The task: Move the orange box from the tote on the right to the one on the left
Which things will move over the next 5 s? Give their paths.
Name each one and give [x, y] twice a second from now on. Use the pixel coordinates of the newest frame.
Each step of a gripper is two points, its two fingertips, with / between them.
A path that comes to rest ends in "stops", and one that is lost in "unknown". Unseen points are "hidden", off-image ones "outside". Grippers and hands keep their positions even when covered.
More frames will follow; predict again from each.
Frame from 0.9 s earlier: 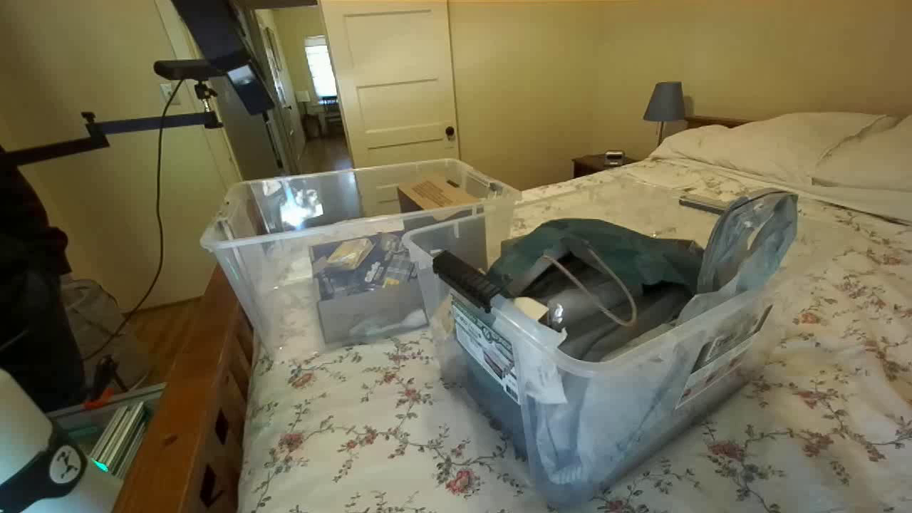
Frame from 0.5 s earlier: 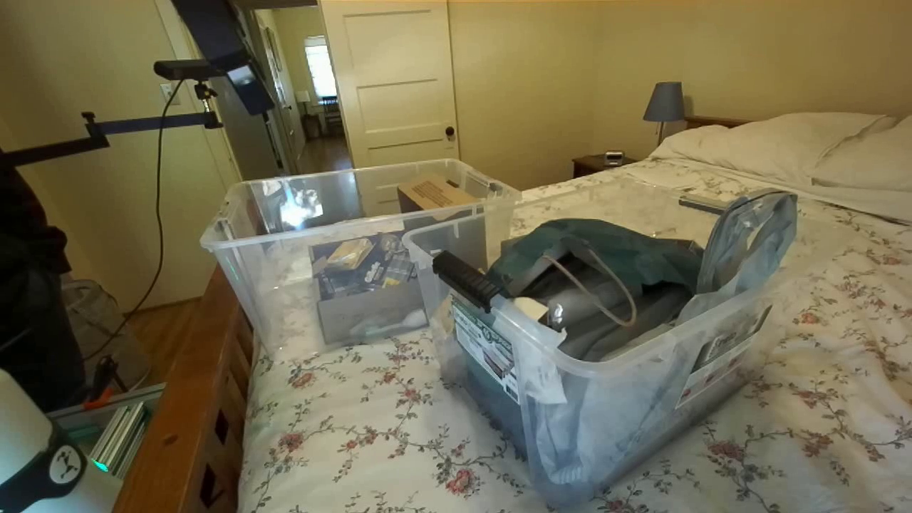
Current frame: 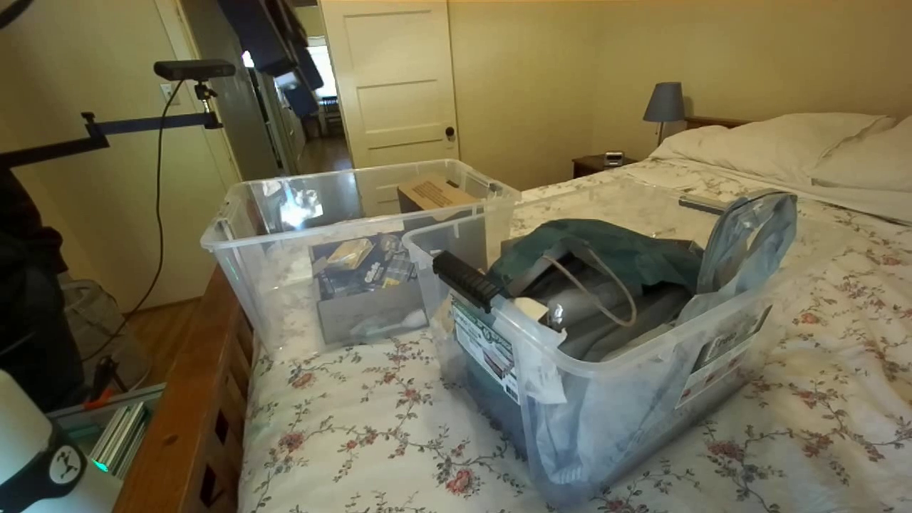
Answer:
gripper: [313, 113]/[321, 90] [392, 127]/[399, 114] [391, 168]/[413, 151] [438, 198]/[464, 182] [438, 206]/[471, 192] [466, 237]/[511, 229] [451, 263]/[499, 268] [441, 262]/[484, 267] [443, 269]/[484, 273] [445, 295]/[480, 294] [455, 306]/[475, 304]

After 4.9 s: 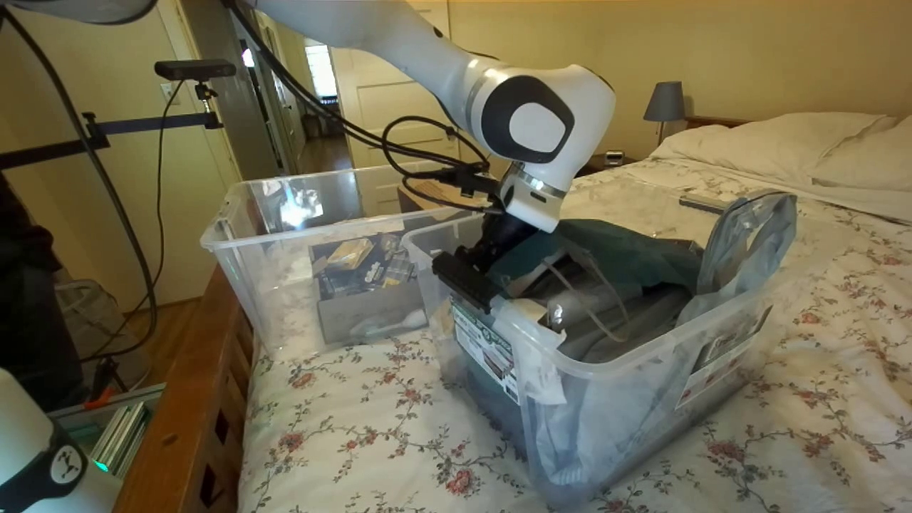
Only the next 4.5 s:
orange box: hidden hidden hidden [385, 199] [376, 213] [365, 226] [361, 242] [354, 255] [348, 269] [345, 276]
gripper: [454, 308]/[475, 306] [461, 235]/[483, 233] [427, 146]/[453, 143] [369, 204]/[392, 206] [366, 208]/[386, 207] [365, 226]/[375, 221] [368, 233]/[376, 227] [370, 249]/[368, 240] [361, 278]/[352, 269] [365, 276]/[344, 263]

